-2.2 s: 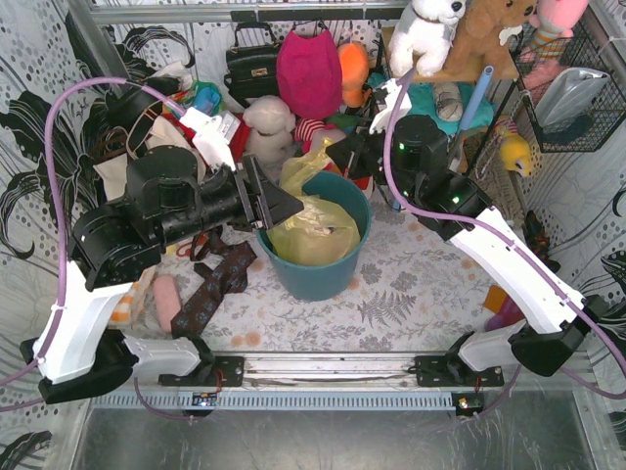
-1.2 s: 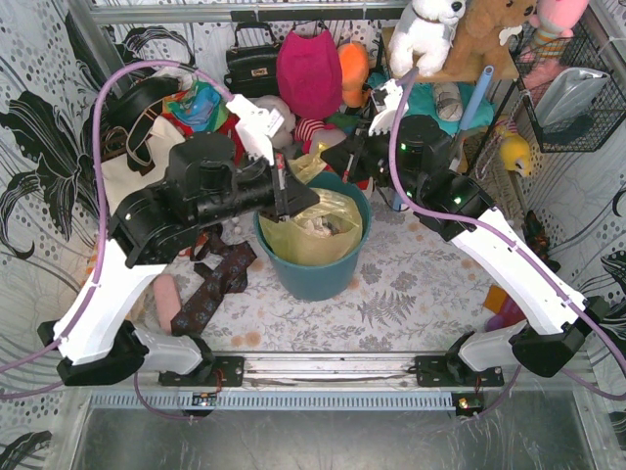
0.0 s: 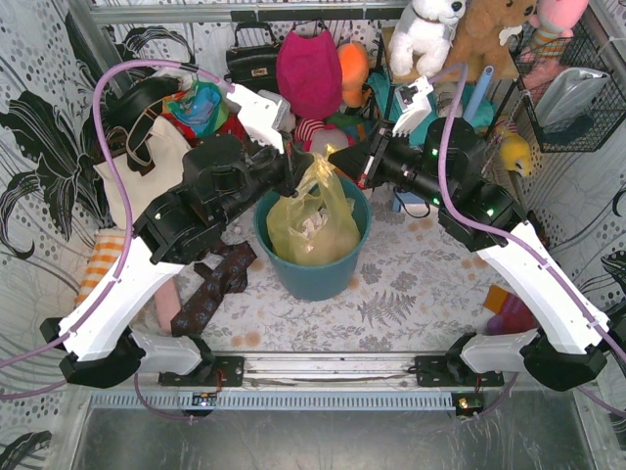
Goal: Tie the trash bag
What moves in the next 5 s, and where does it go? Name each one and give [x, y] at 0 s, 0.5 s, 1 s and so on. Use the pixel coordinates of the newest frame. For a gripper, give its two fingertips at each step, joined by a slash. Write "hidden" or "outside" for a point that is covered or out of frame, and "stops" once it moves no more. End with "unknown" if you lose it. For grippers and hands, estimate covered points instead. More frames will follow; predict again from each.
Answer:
robot's left gripper: [309, 155]/[309, 155] [304, 157]/[304, 157] [300, 156]/[300, 156] [303, 158]/[303, 158] [304, 159]/[304, 159] [308, 161]/[308, 161] [269, 155]/[302, 162] [258, 174]/[284, 176] [290, 183]/[303, 192] [302, 187]/[302, 187] [290, 185]/[293, 188]
robot's right gripper: [330, 155]/[330, 155] [323, 170]/[323, 170] [314, 179]/[314, 179] [304, 197]/[304, 197] [305, 202]/[305, 202] [305, 198]/[305, 198] [314, 197]/[314, 197] [316, 198]/[316, 198] [314, 200]/[314, 200] [314, 201]/[314, 201] [314, 208]/[314, 208]

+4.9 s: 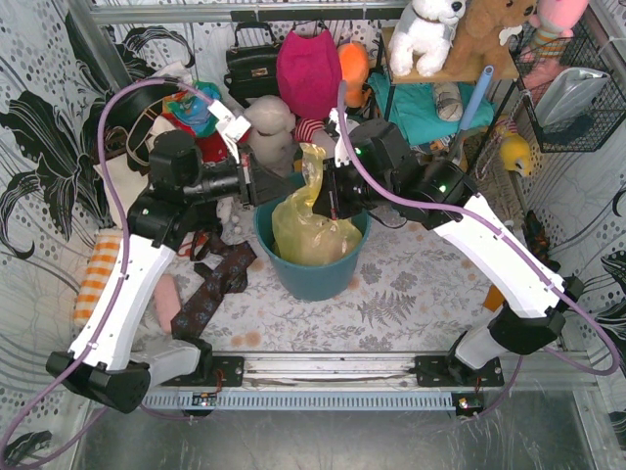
yellow plastic trash bag: [314, 218] [315, 217] [316, 215] [317, 213] [315, 211] [309, 206] [307, 209] [310, 211] stops
robot's left gripper: [293, 186]/[293, 186] [290, 181]/[301, 189] [272, 164]/[289, 175] [276, 163]/[292, 178] [280, 155]/[290, 183] [251, 136]/[274, 164] [249, 132]/[273, 164] [278, 143]/[287, 176] [282, 166]/[283, 172] [282, 162]/[283, 167] [282, 162]/[283, 166]
robot's right gripper: [314, 208]/[314, 208] [315, 207]/[315, 207] [319, 205]/[319, 205] [335, 173]/[335, 173] [318, 137]/[318, 137] [274, 128]/[274, 128] [267, 146]/[267, 146] [268, 153]/[268, 153] [267, 149]/[274, 142] stops

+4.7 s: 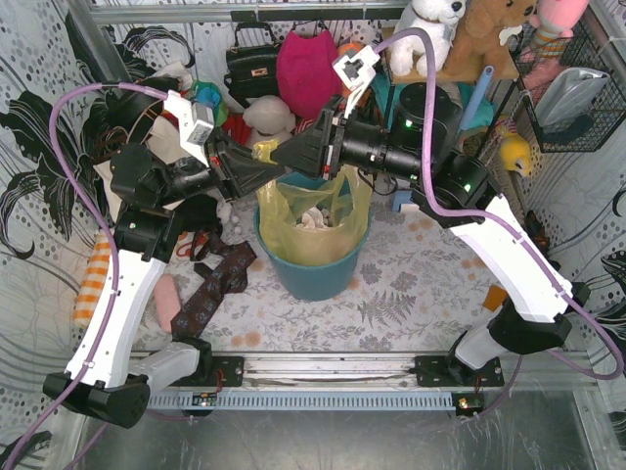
robot's left gripper: [282, 162]/[283, 166] [282, 162]/[283, 166] [281, 163]/[282, 167] [280, 164]/[282, 170] [275, 179]/[283, 195] [257, 143]/[276, 176] [268, 146]/[275, 159] [278, 165]/[278, 165] stops
robot's right gripper: [273, 152]/[277, 147] [273, 143]/[280, 138] [267, 145]/[272, 141] [268, 139]/[268, 139] [270, 125]/[270, 125] [265, 143]/[265, 143] [265, 134]/[265, 134] [264, 131]/[275, 122] [335, 121]/[363, 110] [362, 129]/[388, 122] [356, 123]/[383, 117]

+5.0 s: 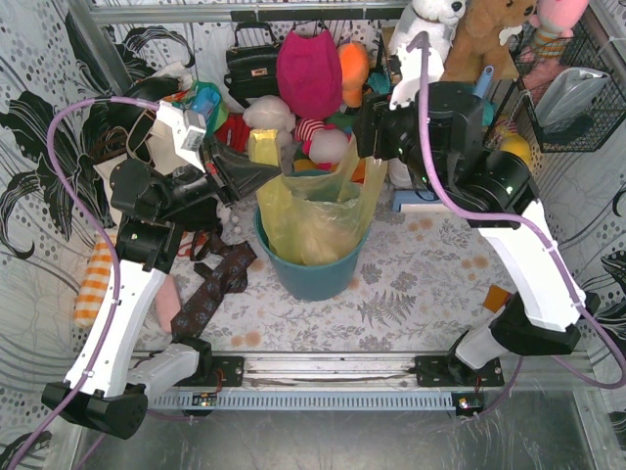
yellow plastic trash bag: [316, 202] [312, 197] [309, 201] [308, 207] stops
robot's left gripper: [279, 165]/[279, 165] [276, 160]/[276, 160] [267, 170]/[267, 170] [252, 168]/[262, 181] [220, 133]/[237, 163] [269, 165]/[272, 188] [336, 192]/[353, 224] [342, 172]/[369, 215] [356, 162]/[384, 206] [364, 167]/[375, 182] [365, 181]/[365, 181]
robot's right gripper: [356, 123]/[382, 117] [360, 114]/[360, 114] [359, 129]/[359, 129] [374, 151]/[374, 151] [364, 151]/[364, 151] [359, 148]/[359, 148] [359, 149]/[359, 149] [357, 166]/[357, 166] [359, 175]/[359, 175] [360, 173]/[360, 173] [355, 174]/[370, 165]

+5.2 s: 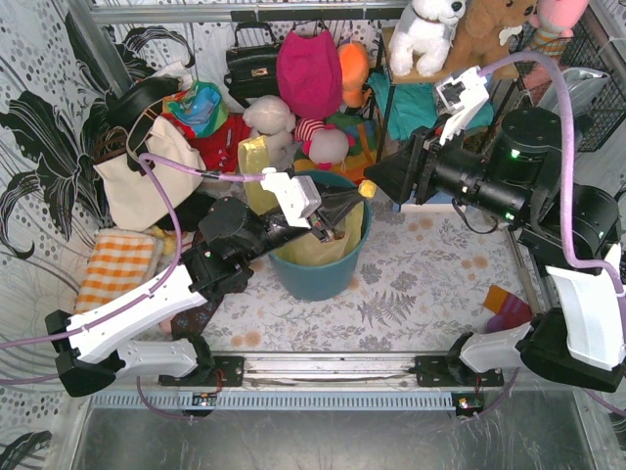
robot's left gripper: [369, 188]/[369, 188] [368, 189]/[368, 189] [367, 187]/[367, 187] [357, 169]/[377, 202] [363, 173]/[372, 188] [366, 178]/[370, 184] [365, 202]/[365, 202] [363, 223]/[363, 223] [359, 225]/[359, 225] [362, 227]/[362, 227] [356, 217]/[356, 217]
robot's right gripper: [366, 169]/[378, 162] [365, 175]/[375, 169] [365, 178]/[371, 175] [367, 176]/[367, 176] [366, 174]/[366, 174] [364, 173]/[364, 173] [350, 162]/[359, 156] [283, 161]/[296, 134] [262, 158]/[265, 129] [260, 144]/[260, 128] [260, 140]/[260, 140]

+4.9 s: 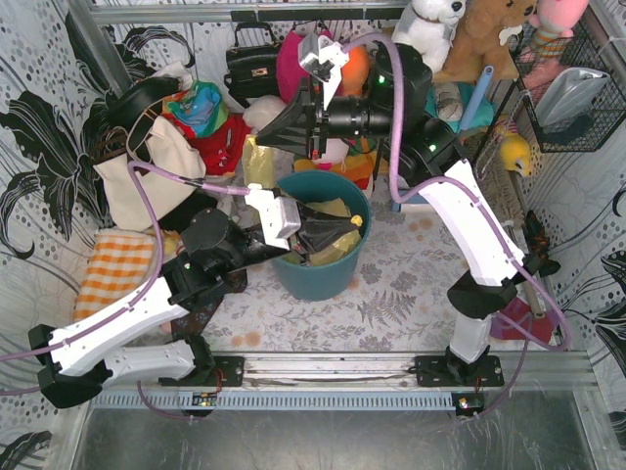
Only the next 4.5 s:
yellow plastic trash bag: [301, 213] [311, 213] [312, 217] [311, 221] stops
robot's left gripper: [359, 222]/[359, 222] [328, 193]/[328, 193] [317, 185]/[317, 185] [312, 184]/[312, 184] [307, 182]/[307, 182] [304, 182]/[304, 182] [305, 181]/[305, 181] [294, 178]/[294, 178] [292, 175]/[292, 175] [297, 176]/[297, 176]
robot's right gripper: [257, 137]/[257, 137] [307, 132]/[307, 132] [323, 151]/[323, 151] [324, 166]/[324, 166] [313, 180]/[313, 180] [309, 186]/[309, 186] [310, 194]/[310, 194] [319, 185]/[319, 185] [332, 190]/[332, 190] [322, 203]/[322, 203]

